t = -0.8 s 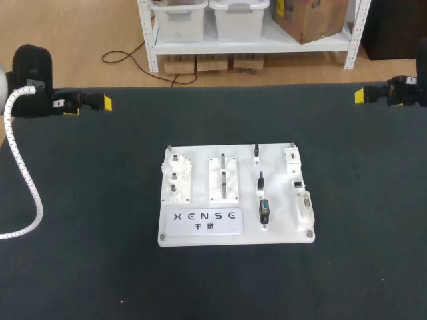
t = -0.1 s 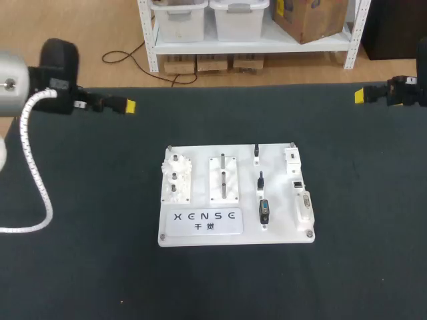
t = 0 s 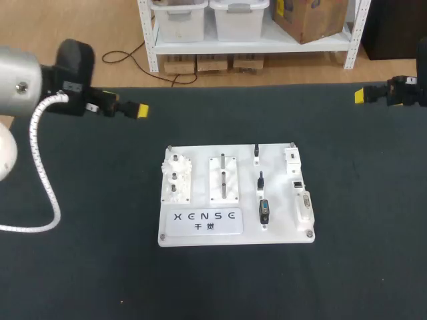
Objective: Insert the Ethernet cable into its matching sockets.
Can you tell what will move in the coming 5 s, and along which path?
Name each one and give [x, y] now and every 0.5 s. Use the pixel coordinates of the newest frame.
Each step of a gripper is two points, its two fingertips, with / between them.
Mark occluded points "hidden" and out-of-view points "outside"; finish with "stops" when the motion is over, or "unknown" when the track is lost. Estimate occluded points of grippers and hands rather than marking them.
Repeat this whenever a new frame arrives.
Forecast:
black Ethernet plug: [261, 181] [261, 181] [261, 181] [261, 181] [261, 181] [261, 181] [261, 181] [261, 181] [261, 181] [261, 181] [263, 172]
robot's left gripper: [116, 100]/[143, 111] [165, 120]/[180, 146] [179, 139]/[184, 171] [180, 149]/[185, 182] stops
robot's right gripper: [358, 100]/[388, 102] [358, 100]/[388, 102] [358, 100]/[388, 102] [358, 100]/[388, 102] [329, 98]/[359, 96] [266, 130]/[302, 128] [249, 170]/[288, 164] [245, 179]/[285, 173] [253, 181]/[272, 178] [256, 182]/[267, 180] [258, 176]/[264, 175]

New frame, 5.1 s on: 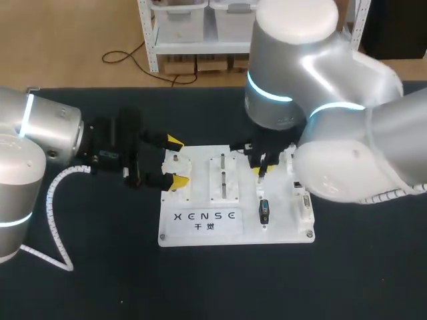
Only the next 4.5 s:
black Ethernet plug: [263, 170] [289, 169] [299, 173] [300, 175] stops
robot's right gripper: [260, 170]/[266, 170] [287, 169]/[293, 168] [296, 173]/[303, 173] [297, 176]/[303, 176] stops

